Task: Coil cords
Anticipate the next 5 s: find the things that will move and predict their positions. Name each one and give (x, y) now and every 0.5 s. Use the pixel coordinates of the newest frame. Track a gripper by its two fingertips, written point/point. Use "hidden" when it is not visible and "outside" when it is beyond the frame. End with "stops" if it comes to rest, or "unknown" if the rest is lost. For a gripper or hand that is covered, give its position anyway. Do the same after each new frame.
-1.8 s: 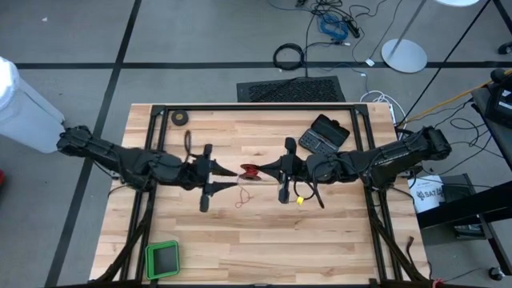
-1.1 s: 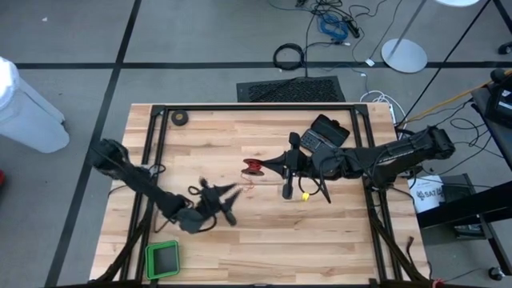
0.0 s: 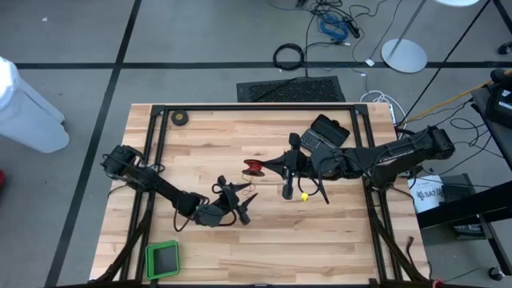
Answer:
spool of red wire: (254, 168) (254, 168) (254, 168) (254, 168) (254, 166) (256, 158) (258, 151) (259, 152) (260, 156) (261, 160) (261, 161)
robot's left gripper: (251, 184)/(257, 193) (255, 187)/(259, 195) (257, 190)/(258, 192) (260, 191)/(260, 191) (264, 182)/(264, 183) (273, 181)/(273, 181) (275, 190)/(275, 190) (283, 194)/(283, 194) (276, 193)/(276, 193) (274, 199)/(274, 199) (262, 211)/(262, 211)
robot's right gripper: (262, 164)/(262, 164) (262, 164)/(262, 164) (262, 164)/(262, 164) (262, 164)/(262, 164) (262, 163)/(262, 163) (264, 153)/(264, 153) (267, 149)/(267, 149) (268, 150)/(268, 150) (269, 156)/(269, 156) stops

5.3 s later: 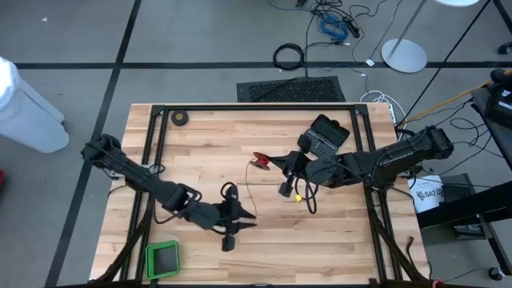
spool of red wire: (261, 161) (261, 162) (262, 163) (263, 165) (265, 169) (266, 172) stops
robot's left gripper: (257, 218)/(256, 224) (238, 206)/(239, 216) (240, 173)/(245, 180) (251, 182)/(255, 189) (256, 178)/(260, 185) (255, 180)/(257, 188) (261, 186)/(262, 193) (263, 189)/(263, 190) (263, 192)/(263, 192) stops
robot's right gripper: (270, 159)/(270, 159) (270, 160)/(270, 160) (270, 160)/(270, 160) (273, 163)/(273, 163) (276, 167)/(276, 167) stops

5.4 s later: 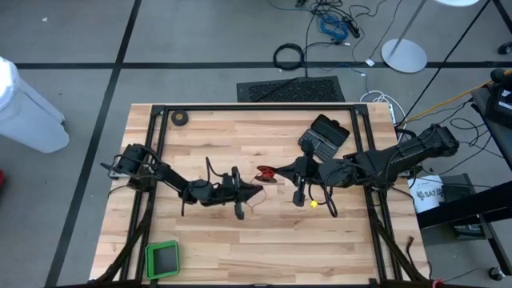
spool of red wire: (266, 174) (264, 171) (262, 161) (262, 156) (264, 150) (262, 153) (263, 156) (263, 159) (263, 166) (264, 179) (265, 190)
robot's left gripper: (263, 188)/(263, 189) (267, 178)/(267, 178) (281, 179)/(281, 179) (281, 171)/(281, 171) (281, 171)/(281, 171) (290, 174)/(290, 174) (284, 182)/(284, 182) (276, 184)/(276, 184) (269, 181)/(269, 181) (253, 191)/(253, 191) (248, 198)/(248, 199)
robot's right gripper: (275, 171)/(275, 171) (273, 169)/(273, 169) (271, 158)/(271, 158) (271, 155)/(271, 155) (273, 149)/(273, 149) (271, 150)/(271, 150) (272, 156)/(272, 156) (273, 156)/(273, 156) (271, 163)/(271, 163) (271, 177)/(271, 177) (270, 185)/(270, 185)

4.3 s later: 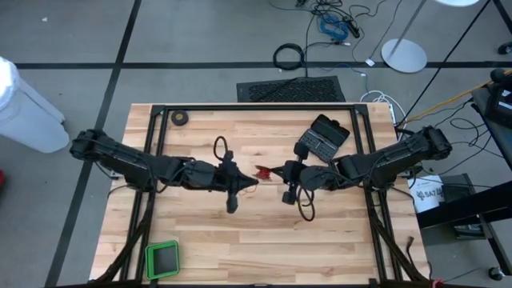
spool of red wire: (263, 173) (265, 189) (265, 192) (265, 191) (266, 191) (266, 190) (266, 190) (266, 189) (265, 188) (256, 191) (254, 194)
robot's left gripper: (258, 181)/(258, 181) (249, 197)/(249, 198) (248, 199)/(248, 201) (248, 196)/(247, 203) (250, 197)/(249, 205) (256, 190)/(257, 198) (258, 190)/(259, 198) (261, 189)/(263, 195) (261, 191)/(262, 192) (250, 193)/(250, 194) (249, 198)/(249, 198)
robot's right gripper: (271, 169)/(271, 169) (271, 183)/(271, 183) (270, 186)/(270, 186) (271, 186)/(271, 186) (272, 184)/(272, 184) (272, 184)/(272, 184) (271, 184)/(271, 184) (270, 183)/(270, 183) (270, 183)/(270, 183) (283, 188)/(283, 182) (266, 193)/(267, 186)

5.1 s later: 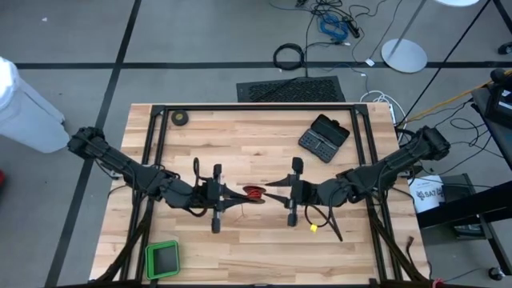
spool of red wire: (254, 194) (254, 194) (253, 193) (253, 188) (253, 183) stops
robot's left gripper: (249, 198)/(249, 199) (249, 197)/(249, 198) (249, 197)/(249, 198) (244, 195)/(244, 202) (231, 187)/(233, 196) (229, 186)/(233, 193) (231, 187)/(235, 195) (234, 206)/(238, 212) (242, 196)/(246, 202) (242, 199)/(245, 203) (243, 201)/(243, 201)
robot's right gripper: (265, 193)/(265, 185) (263, 191)/(264, 184) (258, 187)/(258, 187) (260, 183)/(260, 183) (261, 176)/(261, 176) stops

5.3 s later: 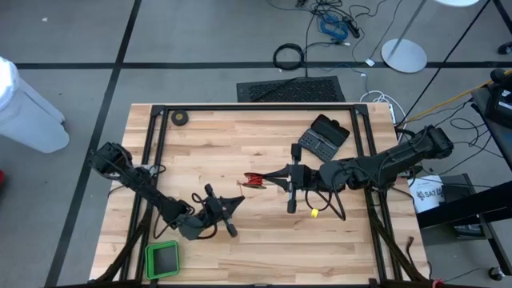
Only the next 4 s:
spool of red wire: (254, 180) (254, 171) (254, 159) (254, 162) (254, 168) (254, 178) (253, 192) (255, 197) (258, 194)
robot's left gripper: (244, 197)/(244, 198) (257, 186)/(257, 186) (264, 181)/(264, 182) (272, 188)/(272, 188) (269, 195)/(269, 196) (245, 182)/(245, 182) (238, 201)/(238, 201) (235, 207)/(234, 210) (231, 205)/(231, 210)
robot's right gripper: (263, 176)/(263, 176) (264, 169)/(264, 169) (264, 158)/(264, 158) (262, 160)/(262, 160) (264, 164)/(264, 164) (263, 175)/(263, 175) (260, 191)/(260, 191) (262, 192)/(262, 192) (265, 188)/(265, 188)

